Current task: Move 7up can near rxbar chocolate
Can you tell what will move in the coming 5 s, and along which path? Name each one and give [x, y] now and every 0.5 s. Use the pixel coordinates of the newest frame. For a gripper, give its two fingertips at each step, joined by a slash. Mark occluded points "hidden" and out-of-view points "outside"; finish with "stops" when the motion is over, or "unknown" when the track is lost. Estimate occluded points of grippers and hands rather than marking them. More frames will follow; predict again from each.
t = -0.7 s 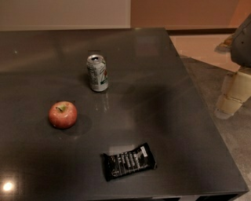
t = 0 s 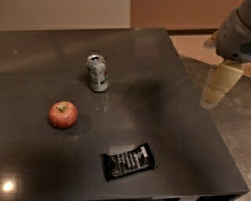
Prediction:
robot gripper with beige fingers: [207, 105]/[205, 45] [196, 100]/[196, 44] [186, 95]/[187, 42] [184, 106]/[181, 56] [180, 111]/[177, 61] [176, 109]/[172, 59] [172, 107]/[166, 57] [169, 102]/[161, 54] [169, 93]/[156, 47] [165, 79]/[152, 34] [165, 69]/[152, 22]

